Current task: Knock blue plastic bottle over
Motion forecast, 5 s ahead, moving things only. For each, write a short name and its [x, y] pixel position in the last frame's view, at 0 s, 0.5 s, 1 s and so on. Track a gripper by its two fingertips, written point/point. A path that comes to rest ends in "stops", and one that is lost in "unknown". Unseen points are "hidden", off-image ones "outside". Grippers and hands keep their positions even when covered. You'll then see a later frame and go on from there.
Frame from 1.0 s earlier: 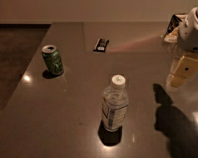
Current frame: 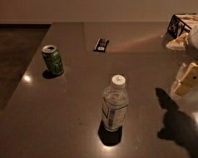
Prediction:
clear plastic bottle with blue label: [115, 105] [115, 105] [115, 105] [115, 105] [115, 105] [114, 104] [121, 96] [132, 82] [143, 69] [153, 69] [157, 74]
robot gripper: [167, 46]/[173, 97] [160, 57]/[168, 111] [146, 64]/[153, 120] [132, 69]/[138, 128] [120, 73]/[129, 136] [115, 84]/[113, 122] [119, 80]/[115, 108] [128, 70]/[124, 93] [136, 59]/[134, 78] [145, 59]/[144, 77] [149, 65]/[148, 82]

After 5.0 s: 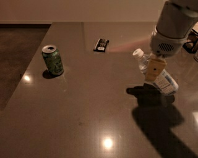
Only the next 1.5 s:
clear plastic bottle with blue label: [157, 74] [156, 77] [153, 78] [151, 79]
robot gripper: [149, 65]/[148, 82] [148, 68]/[147, 84] [145, 69]/[143, 85] [144, 59]/[139, 95]

